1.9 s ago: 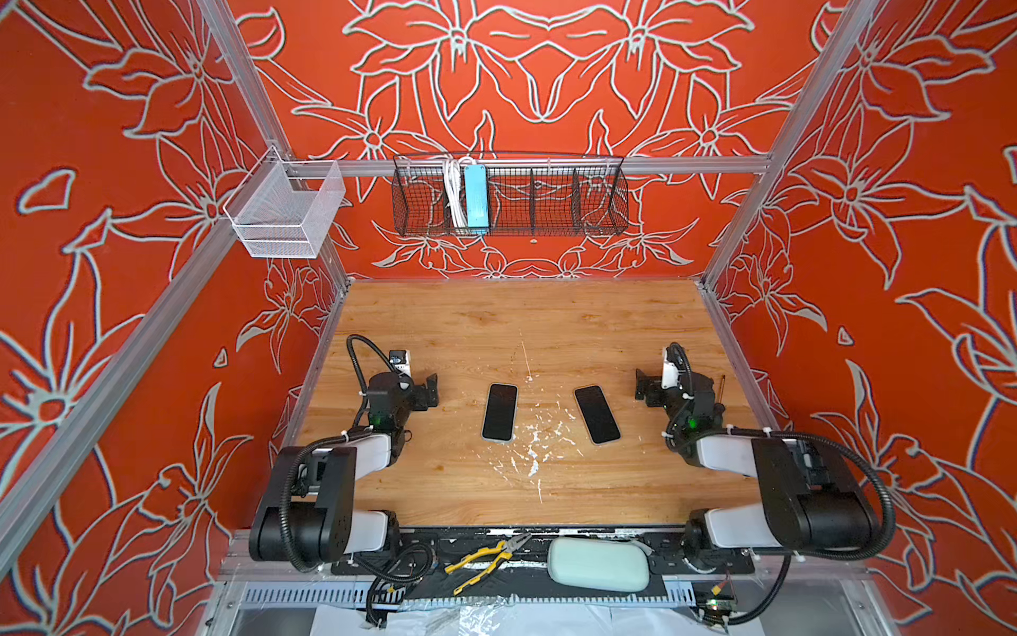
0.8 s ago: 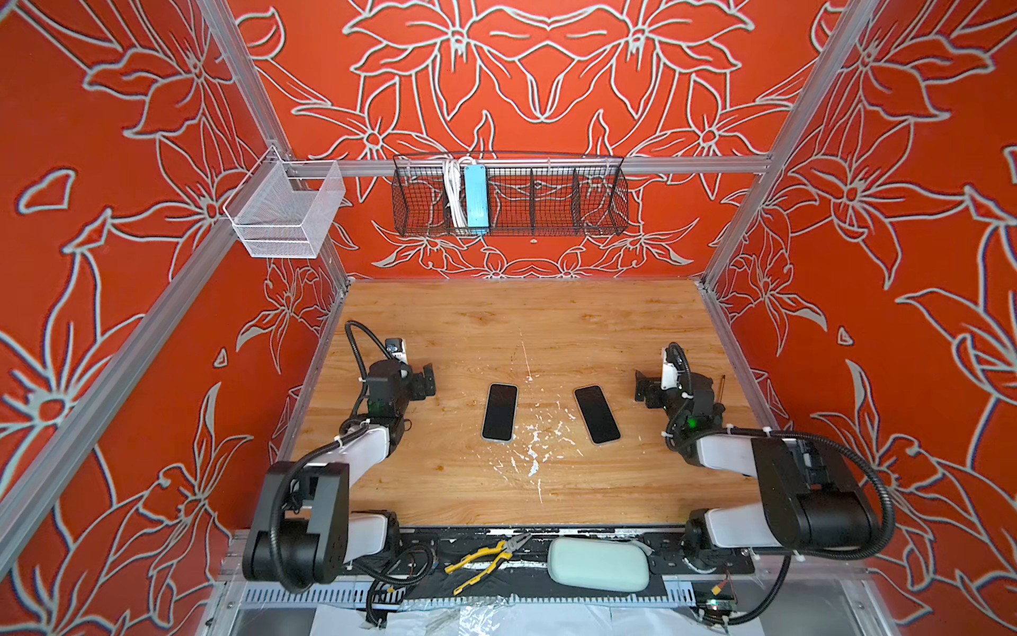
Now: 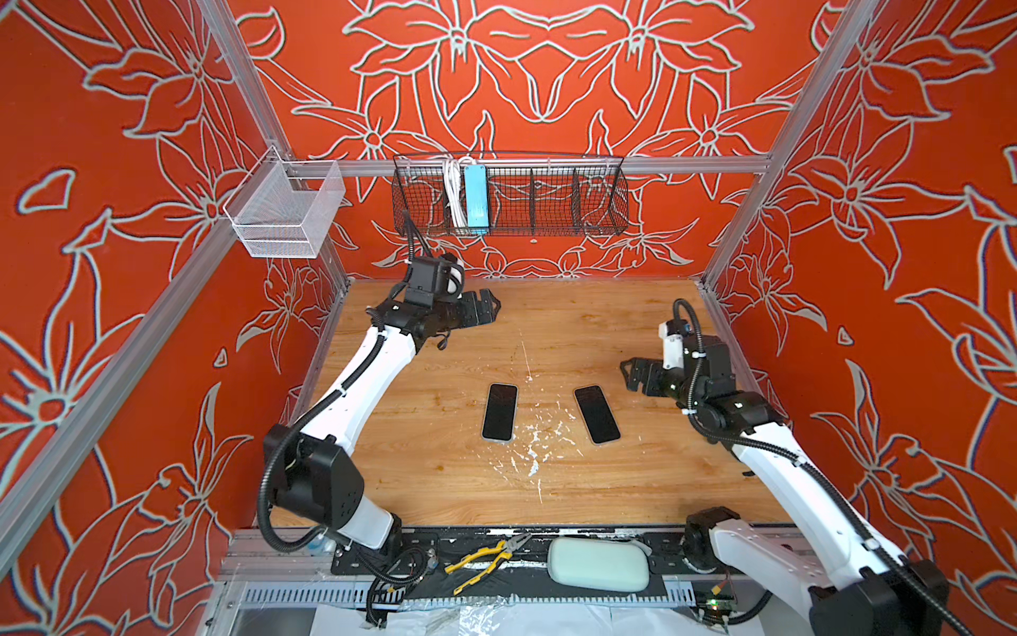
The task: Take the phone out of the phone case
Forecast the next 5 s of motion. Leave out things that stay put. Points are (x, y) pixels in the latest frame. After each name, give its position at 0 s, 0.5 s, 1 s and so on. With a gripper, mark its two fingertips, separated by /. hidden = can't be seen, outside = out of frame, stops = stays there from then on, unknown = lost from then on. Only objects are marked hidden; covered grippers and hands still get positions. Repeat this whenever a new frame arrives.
robot's left gripper: (462, 314)/(497, 305) (468, 338)/(501, 328) (468, 339)/(501, 329) stops
robot's right gripper: (622, 366)/(660, 369) (594, 407)/(632, 402) (586, 424)/(623, 418) (586, 429)/(622, 421) (584, 426)/(619, 418) stops

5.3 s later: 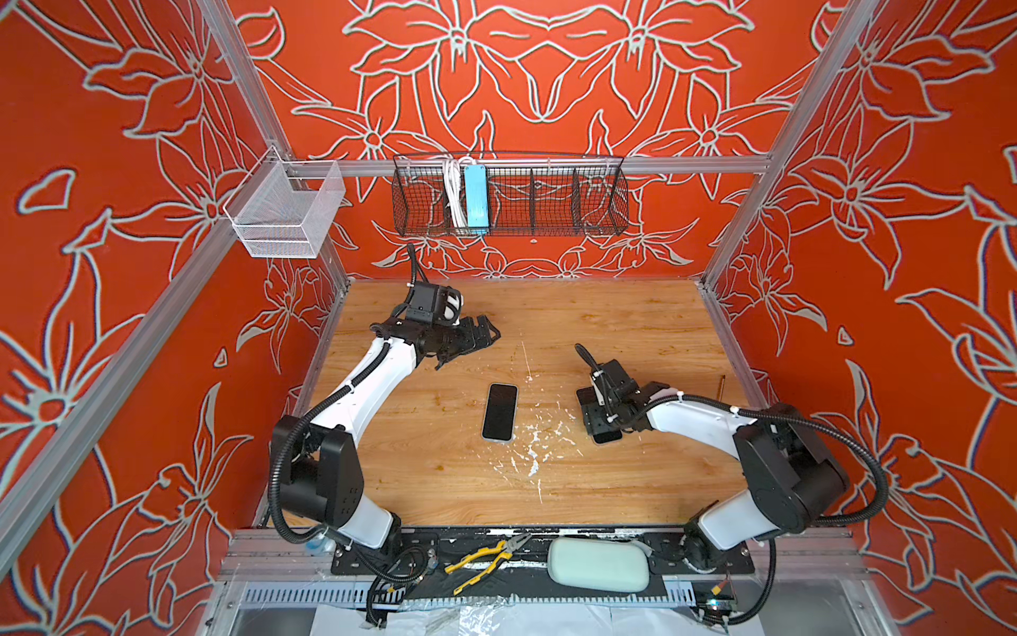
black phone in pale pink case: (599, 413) (597, 410) (593, 405) (583, 399) (580, 401) (579, 399) (577, 396) (543, 356) (511, 343) (511, 334) (516, 328)
robot's left gripper: (467, 348)/(498, 335) (476, 370)/(505, 352) (518, 390)/(545, 374) (547, 396)/(566, 384) (556, 386)/(567, 379) (565, 387)/(568, 385) (564, 378)/(566, 376) (528, 339)/(530, 337) (488, 337)/(490, 335) (491, 327)/(491, 325) (498, 326)/(498, 324)
robot's right gripper: (586, 422)/(614, 416) (586, 424)/(613, 418) (581, 413)/(608, 406) (569, 406)/(595, 399) (567, 408)/(592, 402) (566, 409)/(591, 403) (565, 402)/(591, 397) (566, 378)/(590, 379) (561, 372)/(571, 377) (554, 363)/(558, 369) (537, 362)/(540, 367)

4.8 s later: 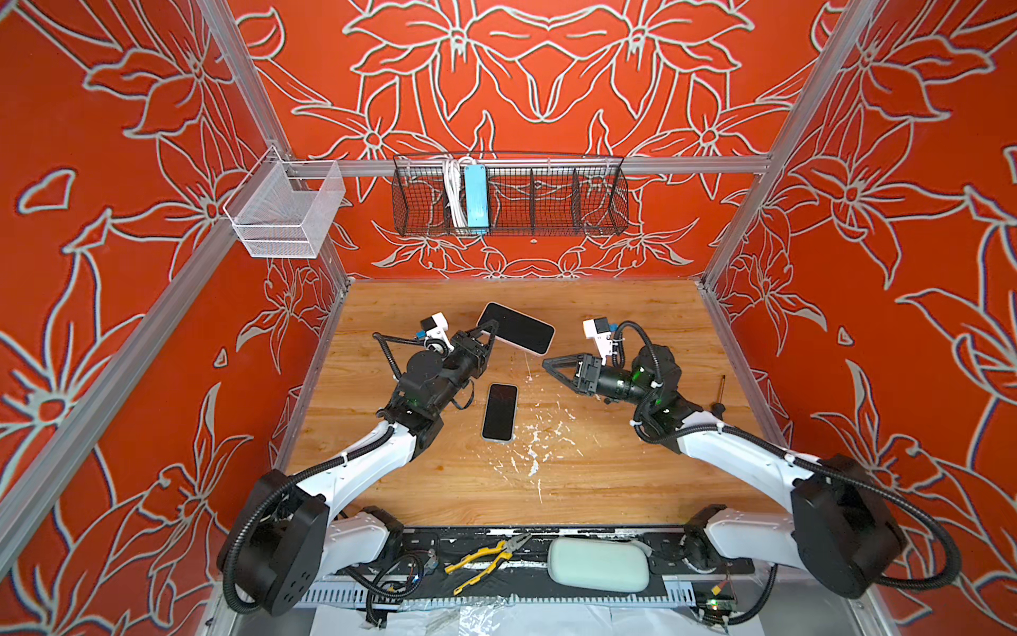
robot's right gripper: (543, 364)/(546, 369) (532, 358)/(534, 362) (529, 355)/(530, 358) (528, 356)/(529, 357) (528, 357)/(529, 357) (529, 361)/(530, 360) (531, 360)/(532, 359) (532, 361)/(533, 359) (535, 364)/(536, 362) (535, 372)/(538, 369) (545, 385)/(551, 378)

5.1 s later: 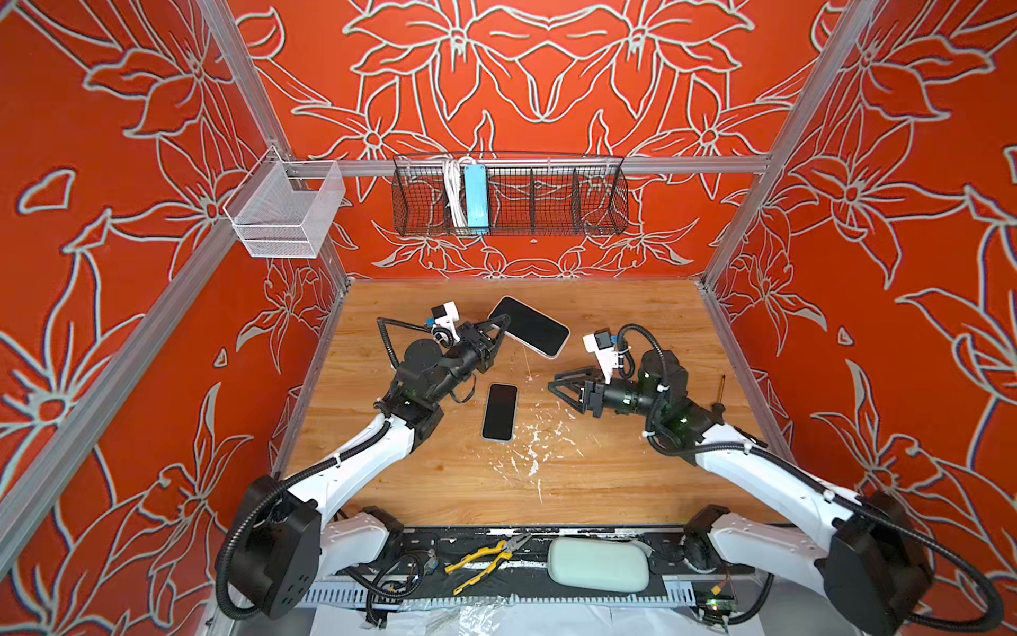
robot's left gripper: (508, 320)/(508, 318) (492, 310)/(494, 309) (510, 327)/(511, 327) (520, 317)/(520, 318) (522, 312)/(522, 313) (525, 311)/(525, 312) stops
robot's right gripper: (550, 385)/(556, 377) (563, 364)/(572, 349) (565, 375)/(569, 357) (562, 381)/(564, 367) (553, 379)/(553, 369) (551, 377)/(551, 371) (551, 373)/(551, 369) (552, 376)/(551, 373) (554, 380)/(553, 378) (554, 378)/(553, 375) (548, 385)/(549, 371)

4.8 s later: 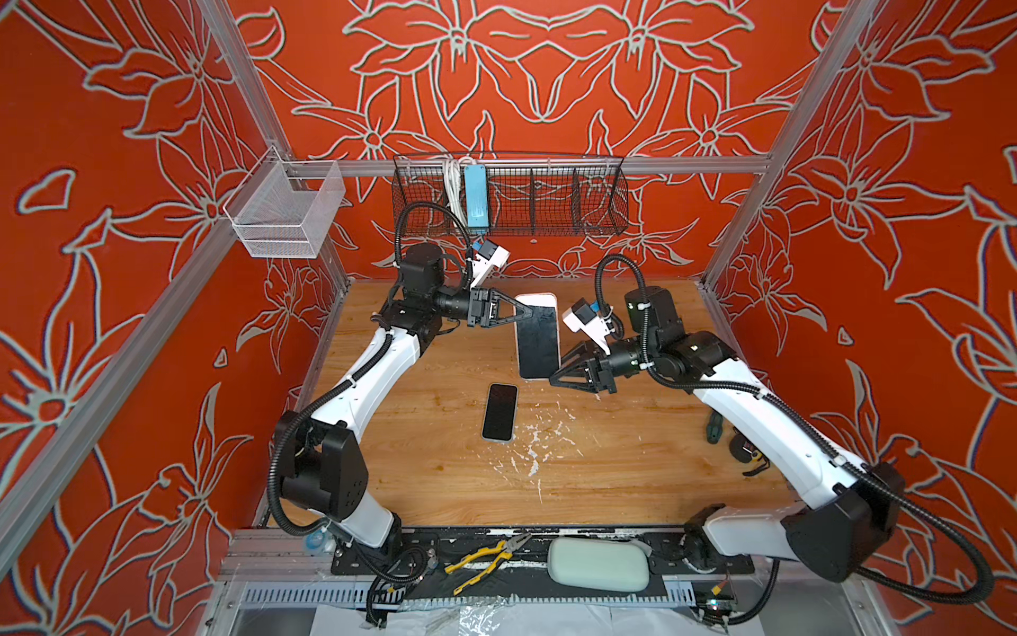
black phone in pale pink case: (537, 335) (531, 344) (518, 359) (518, 366) (519, 369) (521, 370) stops
robot's left gripper: (531, 313)/(531, 314) (526, 321)/(527, 321) (517, 337)/(518, 338) (517, 342)/(518, 344) (518, 345)/(518, 346) (521, 349)/(521, 351) (521, 345)/(522, 346) stops
robot's right gripper: (550, 382)/(549, 373) (547, 393)/(550, 372) (543, 410)/(549, 377) (536, 425)/(543, 389) (533, 421)/(538, 391) (534, 411)/(537, 395) (534, 420)/(535, 405) stops

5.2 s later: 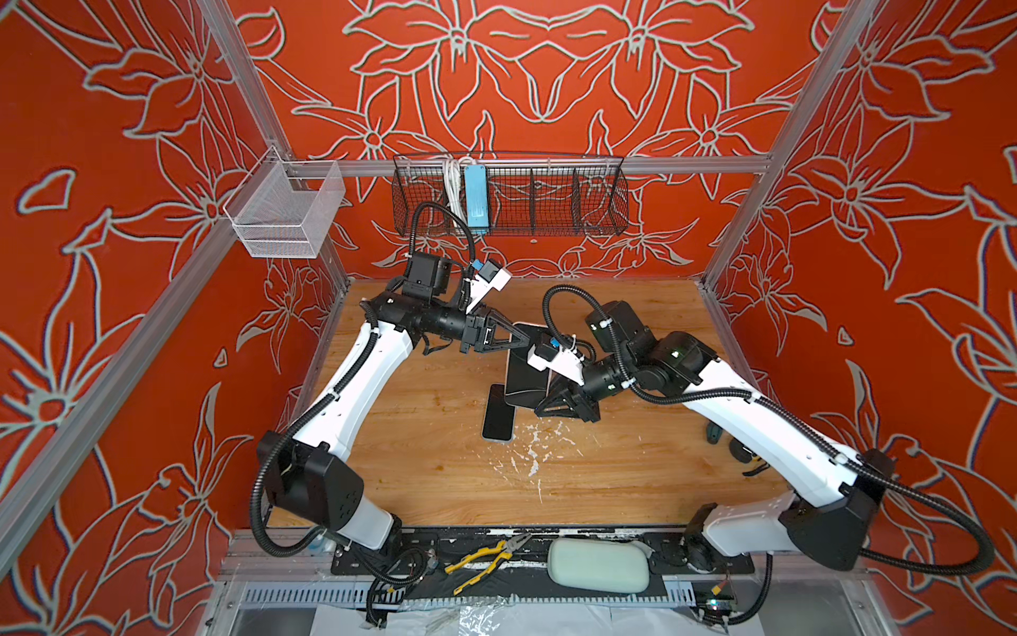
black phone in pale pink case: (529, 366) (528, 364) (529, 360) (533, 354) (536, 349) (517, 342) (508, 342) (511, 326) stops
robot's left gripper: (529, 339)/(529, 341) (532, 336)/(531, 337) (536, 330)/(536, 331) (551, 333)/(551, 334) (548, 325)/(549, 326) (515, 316)/(517, 315) (491, 323)/(492, 321) (493, 308)/(493, 306) stops
robot's right gripper: (535, 414)/(535, 408) (531, 415)/(531, 409) (530, 410)/(530, 404) (511, 416)/(511, 411) (530, 402)/(530, 395) (552, 375)/(557, 363) (551, 360)/(561, 354) (546, 365)/(556, 368) (541, 357)/(550, 360) (534, 354)/(543, 356) (532, 352)/(541, 354)

